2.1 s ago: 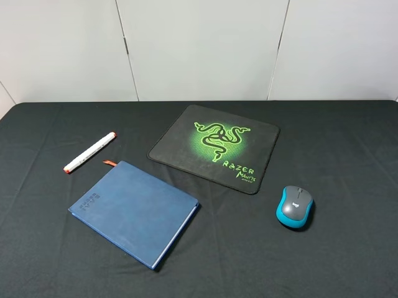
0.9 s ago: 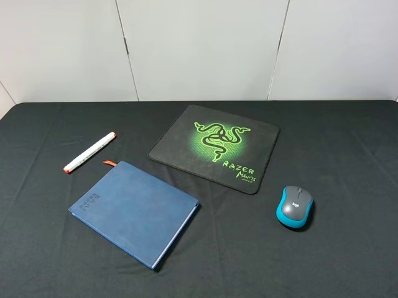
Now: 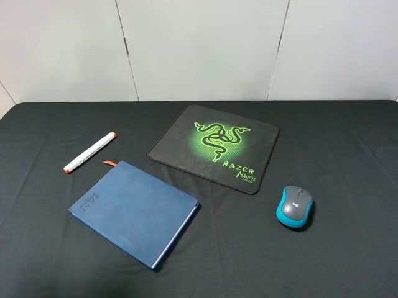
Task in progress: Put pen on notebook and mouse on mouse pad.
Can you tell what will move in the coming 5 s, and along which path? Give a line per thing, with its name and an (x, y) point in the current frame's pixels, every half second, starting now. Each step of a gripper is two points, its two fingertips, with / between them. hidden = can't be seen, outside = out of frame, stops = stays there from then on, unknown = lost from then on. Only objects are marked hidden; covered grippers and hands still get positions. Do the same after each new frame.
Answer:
white marker pen with orange ends: (90, 153) (90, 153) (90, 153) (90, 153) (90, 153) (89, 152) (86, 147) (68, 132) (60, 137) (71, 165) (95, 193)
left gripper: outside (27, 148)/(0, 147) (62, 153)/(9, 151) (85, 150)/(43, 145) (100, 162)/(61, 154) (93, 161)/(71, 155) (86, 155)/(77, 151) (68, 140)/(59, 135) (58, 146)/(51, 139) (65, 175)/(61, 164) (86, 202)/(84, 190)

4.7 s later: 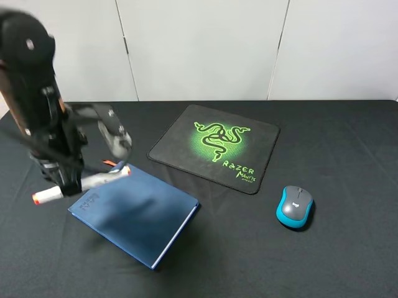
white marker pen with orange ends: (81, 185) (105, 199) (123, 199) (124, 200) stops
left gripper: (73, 195)/(70, 183) (96, 207)/(94, 196) (113, 208)/(110, 196) (111, 213)/(107, 193) (109, 218)/(105, 190) (101, 219)/(94, 182) (68, 208)/(53, 153) outside outside outside outside

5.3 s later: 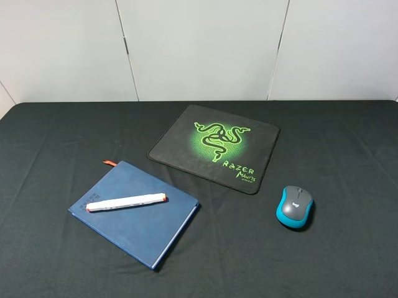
right gripper: outside outside outside outside outside outside outside (285, 184)/(340, 189) (282, 193)/(335, 198) (277, 203)/(329, 210) (278, 207)/(320, 213)

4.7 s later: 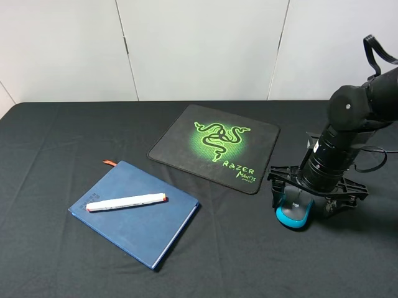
grey and teal computer mouse: (294, 207) (298, 206) (302, 190) (306, 150) (304, 116) (282, 103) (242, 117) (225, 129) (223, 132) (220, 138) (220, 138)
right gripper: (275, 208)/(326, 215) (281, 207)/(315, 211) (284, 191)/(320, 194) (288, 154)/(324, 153) (286, 122)/(323, 118) (267, 109)/(299, 104) (228, 122)/(257, 117) (213, 134)/(238, 128) (211, 138)/(236, 131) (203, 139)/(238, 132) (205, 131)/(243, 125)

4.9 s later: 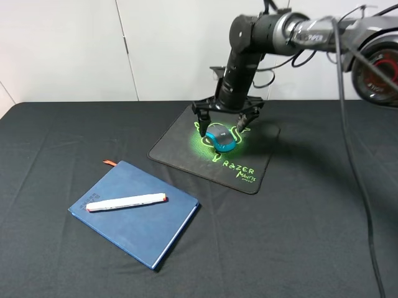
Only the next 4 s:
right gripper: (202, 137)/(239, 131) (218, 100)/(262, 96) (253, 81)/(305, 77) (325, 114)/(389, 103) outside outside outside outside outside

